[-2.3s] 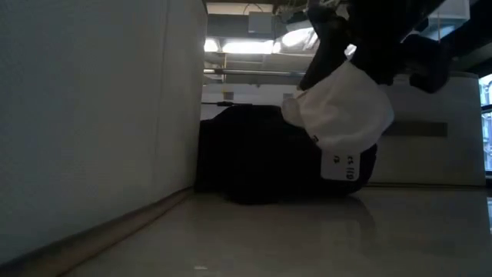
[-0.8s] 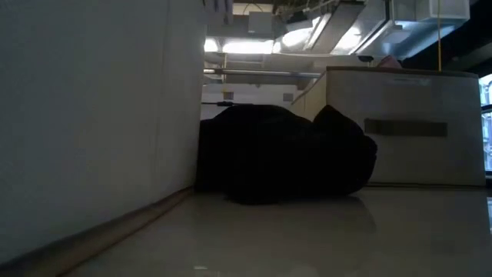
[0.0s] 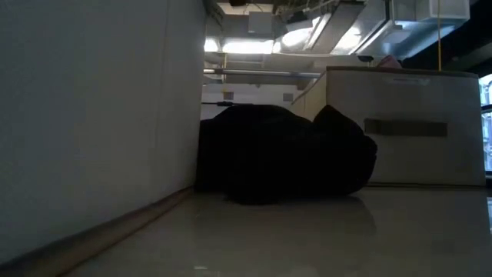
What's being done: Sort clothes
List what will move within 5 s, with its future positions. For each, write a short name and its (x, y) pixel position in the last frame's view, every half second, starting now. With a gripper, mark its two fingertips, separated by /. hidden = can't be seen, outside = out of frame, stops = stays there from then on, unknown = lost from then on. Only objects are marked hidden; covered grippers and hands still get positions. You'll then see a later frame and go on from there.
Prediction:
large black garment: (283, 154) (283, 154) (284, 156) (285, 157) (287, 151) (290, 137) (292, 124) (271, 100) (251, 88) (236, 86) (238, 82)
black robot gripper: outside outside outside (260, 158)/(275, 166) (264, 139)/(278, 147) (272, 105)/(284, 112) (280, 70)/(290, 76) outside outside outside outside

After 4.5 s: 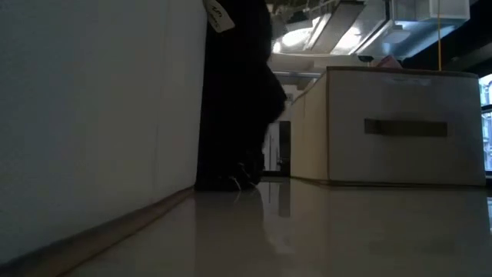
large black garment: (234, 86) (238, 82) (242, 78) (245, 75) (247, 75) (248, 75) (251, 74) (240, 71) (222, 61) (222, 33) (226, 5)
black robot gripper: outside outside outside outside outside (307, 72)/(337, 80) (274, 62)/(288, 74) (241, 38)/(249, 48) (214, 9)/(221, 17) outside outside

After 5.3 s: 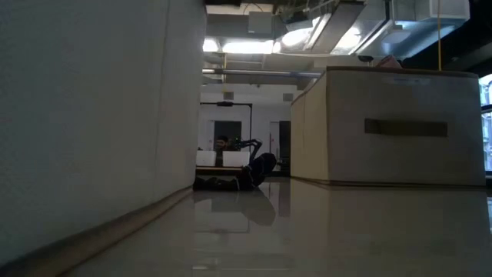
dark patterned sock: (239, 175) (239, 175) (239, 175) (239, 175) (239, 175) (239, 175) (248, 123) (211, 25) hidden hidden hidden
black robot gripper: outside outside outside (281, 77)/(314, 88) (247, 135)/(265, 154) (244, 165)/(251, 173) (265, 86)/(272, 94) outside outside outside outside

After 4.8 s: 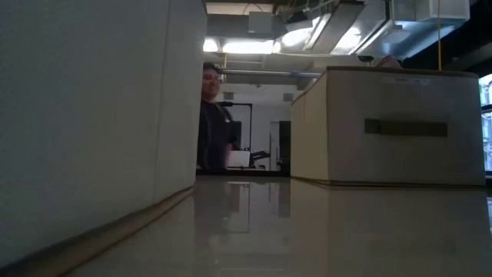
white fabric bin: (96, 115) (96, 115) (101, 116) (145, 131) (143, 131) (152, 131) (152, 131) (152, 131) (156, 128) stops
black robot gripper: outside outside (206, 32)/(215, 40) (283, 38)/(294, 46) (278, 37)/(291, 45) (277, 19)/(289, 27) (277, 19)/(289, 27) (277, 19)/(289, 27) outside outside outside

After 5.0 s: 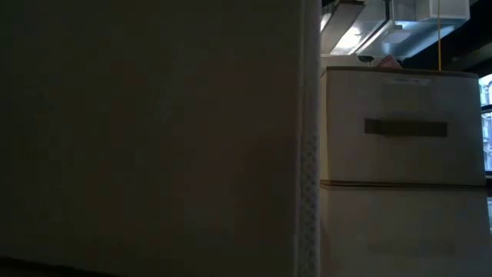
white fabric bin: (158, 129) (189, 124) (220, 119) (238, 115) stops

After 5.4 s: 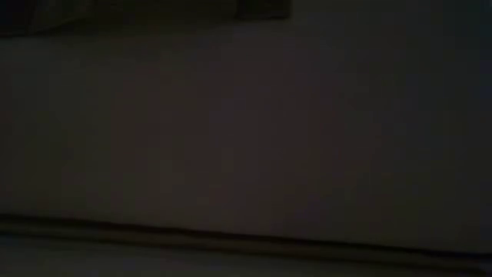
white fabric bin: (238, 115) (238, 115) (238, 115) (238, 115) (238, 115) (238, 115) (238, 115) (238, 115) (215, 114) (158, 109) (100, 105)

